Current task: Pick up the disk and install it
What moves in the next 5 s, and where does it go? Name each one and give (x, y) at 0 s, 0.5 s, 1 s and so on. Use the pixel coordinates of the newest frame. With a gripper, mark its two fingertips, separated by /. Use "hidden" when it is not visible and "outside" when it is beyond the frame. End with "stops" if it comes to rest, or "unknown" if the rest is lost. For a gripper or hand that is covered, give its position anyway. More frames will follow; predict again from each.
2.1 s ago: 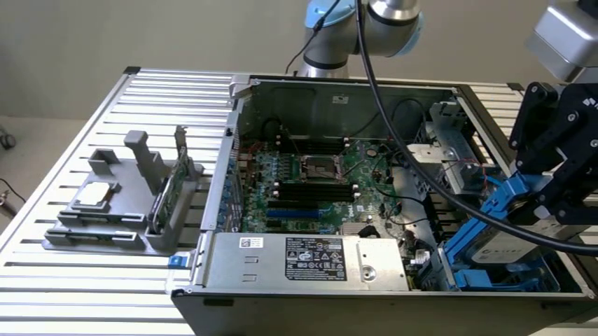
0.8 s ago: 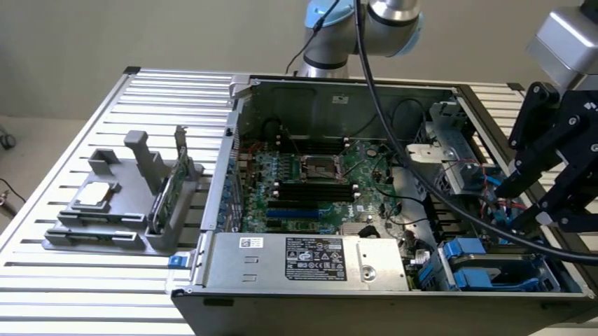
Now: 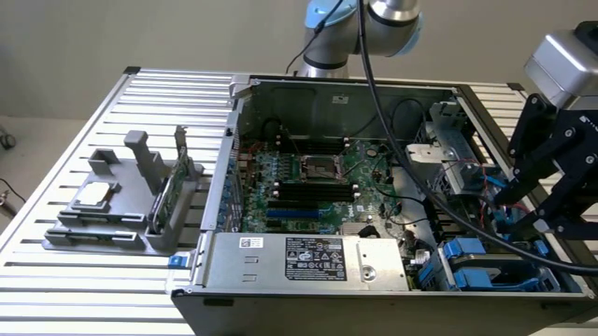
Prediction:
gripper: (507, 210)/(523, 240) (512, 218)/(524, 240) (514, 233)/(515, 234) (510, 238)/(511, 238) (507, 242)/(507, 243) (506, 246)/(506, 247) (504, 250)/(504, 251) (499, 252)/(499, 252) (495, 254)/(495, 254) (492, 257)/(492, 257) (490, 259)/(490, 260)

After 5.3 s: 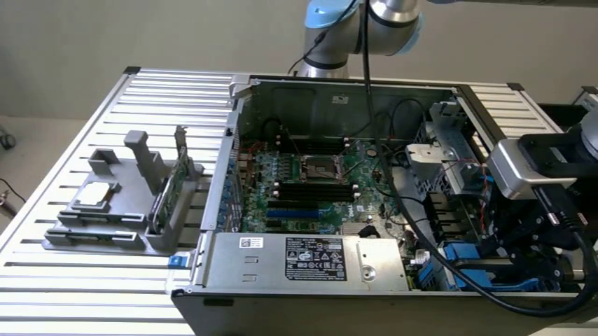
gripper: (490, 259)/(490, 259) (499, 250)/(499, 251) (506, 244)/(506, 244) (506, 243)/(506, 244) (506, 243)/(506, 244) (506, 243)/(507, 245) (504, 239)/(508, 248) (503, 236)/(510, 251) stops

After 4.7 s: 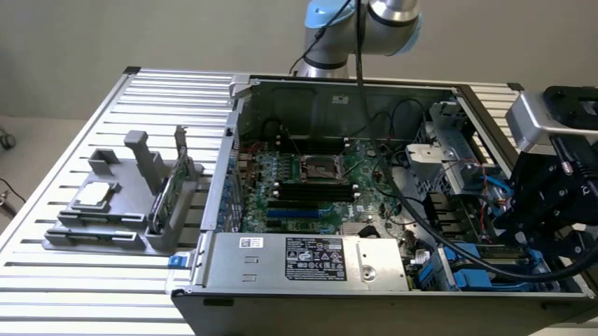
gripper: (505, 233)/(509, 248) (506, 232)/(509, 246) (508, 231)/(509, 245) (509, 231)/(510, 244) (511, 230)/(511, 243) (514, 229)/(512, 242) (517, 229)/(514, 241) (520, 228)/(516, 240) (523, 227)/(519, 238) (527, 226)/(521, 237) (530, 227)/(522, 237)

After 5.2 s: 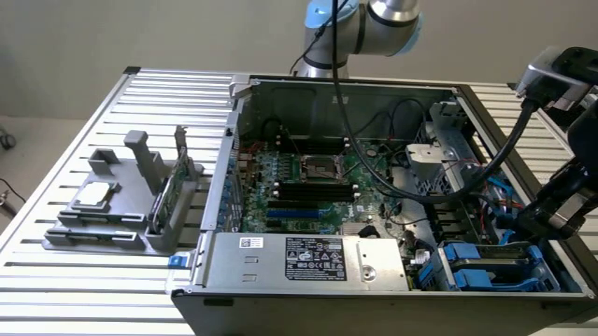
gripper: (531, 228)/(523, 238) (534, 229)/(525, 238) (537, 231)/(526, 239) (540, 233)/(528, 240) (543, 235)/(529, 240) (546, 237)/(531, 241) (548, 239)/(533, 242) (551, 242)/(534, 243) (553, 244)/(535, 245) (554, 247)/(536, 246) (554, 249)/(535, 247)

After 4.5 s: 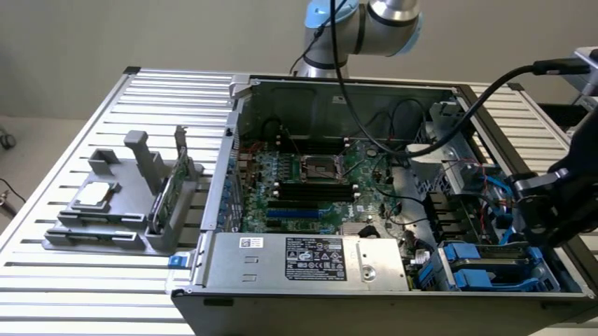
gripper: (554, 247)/(536, 246) (554, 249)/(535, 247) (553, 251)/(534, 248) (550, 247)/(531, 244) (553, 245)/(534, 241) (555, 247)/(536, 242) (553, 249)/(534, 243) (548, 248)/(529, 242) (546, 244)/(528, 237) stops

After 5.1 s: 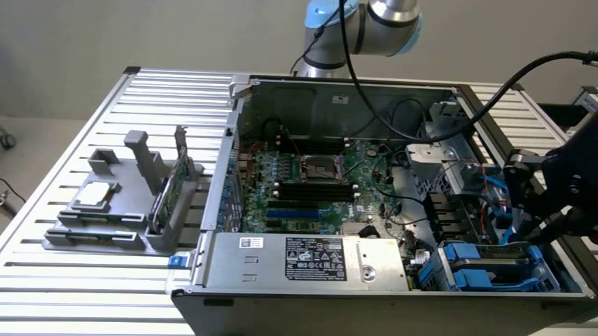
gripper: (547, 244)/(529, 236) (547, 248)/(529, 239) (546, 252)/(529, 241) (543, 254)/(526, 243) (537, 254)/(521, 242) (534, 249)/(519, 237) (536, 245)/(521, 233) (534, 246)/(520, 234) (535, 249)/(521, 238) stops

